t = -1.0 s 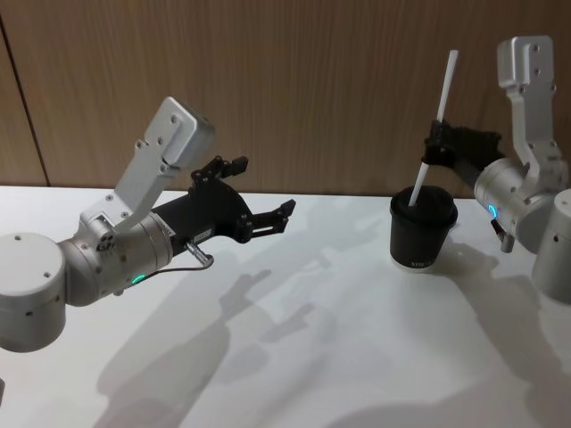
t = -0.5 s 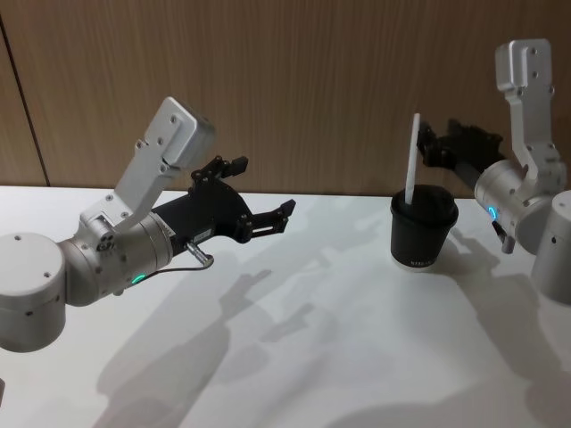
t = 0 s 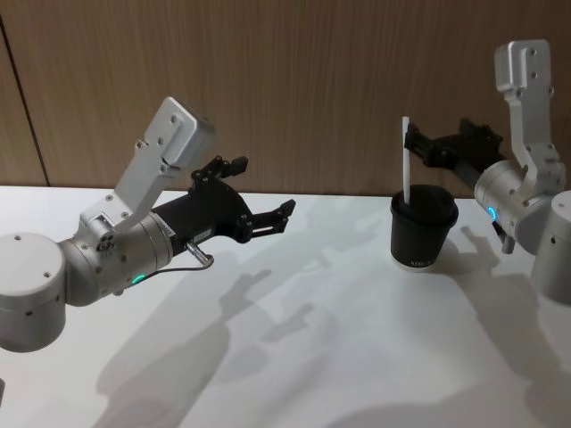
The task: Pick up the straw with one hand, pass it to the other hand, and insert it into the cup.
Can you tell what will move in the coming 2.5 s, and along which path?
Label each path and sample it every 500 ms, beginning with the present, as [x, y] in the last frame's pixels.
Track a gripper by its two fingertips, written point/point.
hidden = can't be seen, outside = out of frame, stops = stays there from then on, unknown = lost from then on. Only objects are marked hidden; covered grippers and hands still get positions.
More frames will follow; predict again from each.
left gripper: [246, 161]/[294, 203] [257, 146]/[305, 187] [267, 131]/[317, 171] [277, 122]/[327, 162] [285, 123]/[336, 162] [294, 125]/[345, 163]
right gripper: [411, 126]/[465, 120] [410, 130]/[467, 123] [409, 135]/[469, 125] [403, 139]/[466, 127] [392, 142]/[455, 130] [381, 146]/[443, 132]

